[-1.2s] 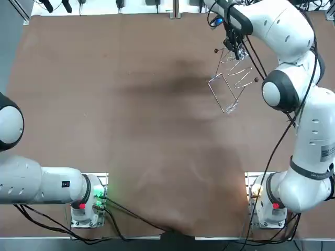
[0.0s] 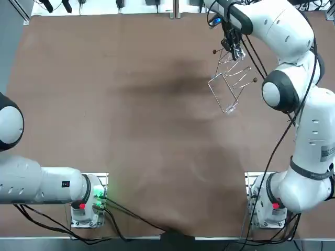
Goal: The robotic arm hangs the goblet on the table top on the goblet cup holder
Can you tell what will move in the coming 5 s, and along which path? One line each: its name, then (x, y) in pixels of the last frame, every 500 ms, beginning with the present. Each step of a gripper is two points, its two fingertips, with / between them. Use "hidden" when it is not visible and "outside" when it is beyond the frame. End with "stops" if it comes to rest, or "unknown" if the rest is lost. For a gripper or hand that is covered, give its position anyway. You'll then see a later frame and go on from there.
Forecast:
right gripper: (234, 60)/(238, 55) (233, 61)/(236, 56) (232, 61)/(236, 56) (232, 61)/(236, 56) (231, 62)/(239, 53) (231, 61)/(240, 51) (230, 61)/(241, 50) (229, 61)/(241, 48) (230, 60)/(242, 47) (233, 55)/(245, 43) (241, 40)/(255, 31)

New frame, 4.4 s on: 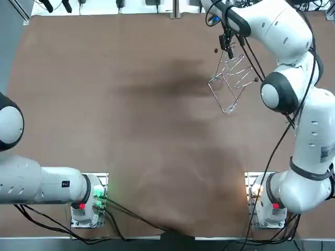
right gripper: (231, 59)/(243, 45) (239, 44)/(252, 34) (247, 30)/(262, 22) (255, 15)/(271, 10) outside outside outside outside outside (291, 17)/(309, 19) (291, 17)/(309, 19)

